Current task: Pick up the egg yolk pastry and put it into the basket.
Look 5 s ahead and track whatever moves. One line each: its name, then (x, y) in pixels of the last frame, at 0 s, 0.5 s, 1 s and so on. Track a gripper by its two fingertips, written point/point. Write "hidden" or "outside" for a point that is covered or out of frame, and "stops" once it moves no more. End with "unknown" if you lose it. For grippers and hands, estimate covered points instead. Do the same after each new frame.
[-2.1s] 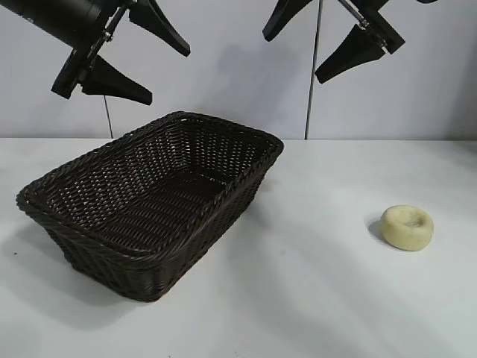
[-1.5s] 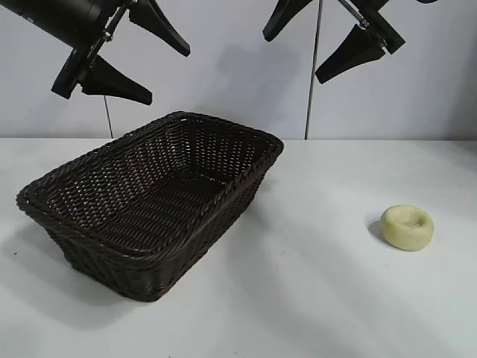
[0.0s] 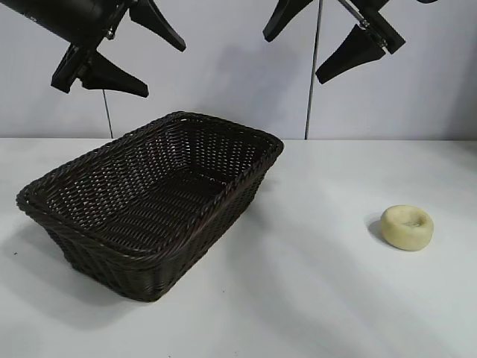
dark wicker basket: (150, 203) (150, 203) (150, 203) (150, 203) (150, 203) (150, 203) (150, 203) (153, 204) (161, 206) (173, 161) (179, 171)
left gripper: (184, 48)/(147, 93) (145, 29)/(97, 76) (106, 72)/(43, 118) (82, 165)/(9, 210) (83, 191)/(16, 240) (92, 193)/(33, 244) (96, 213)/(38, 261) (94, 237)/(50, 275) (78, 237)/(67, 257) (72, 184)/(57, 187) (86, 166)/(69, 169)

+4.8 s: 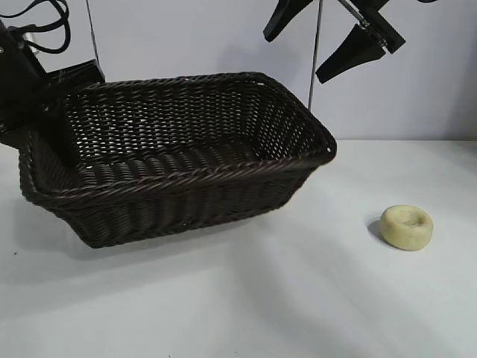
dark wicker basket: (176, 158) (181, 185) (189, 193) (193, 206) (193, 212) stops
left gripper: (75, 166)/(58, 169) (97, 167)/(81, 169) (109, 176)/(94, 178) (117, 190)/(103, 192) (117, 198)/(103, 200) (117, 175)/(88, 181) (118, 113)/(70, 129) (126, 46)/(78, 74) (156, 79)/(109, 116) (164, 56)/(119, 98) (163, 54)/(119, 96)

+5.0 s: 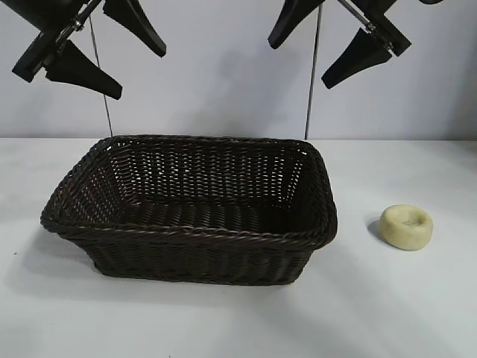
pale yellow egg yolk pastry: (406, 227) (406, 227) (406, 227) (406, 227) (406, 227) (406, 227) (406, 227) (409, 207) (405, 145) (366, 94) (295, 106)
right gripper: (272, 46)/(326, 85) (334, 69)/(392, 96) (370, 92)/(435, 109) (384, 140)/(451, 149) (387, 176)/(455, 183) (378, 203)/(443, 210) (388, 223)/(433, 222) (402, 209)/(430, 200) (399, 147)/(426, 137) (358, 95)/(386, 88) (288, 108)/(315, 100)

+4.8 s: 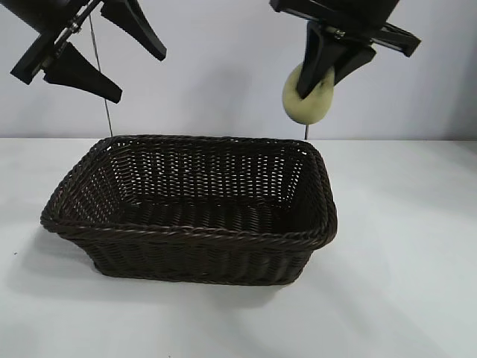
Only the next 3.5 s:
pale yellow egg yolk pastry: (308, 94) (275, 124) (241, 154) (240, 210) stops
right gripper: (301, 96)/(328, 88) (268, 126)/(294, 119) (236, 156)/(261, 150) (217, 148)/(264, 155) (218, 111)/(266, 125) (248, 50)/(291, 75) (249, 44)/(291, 72) (250, 38)/(291, 68)

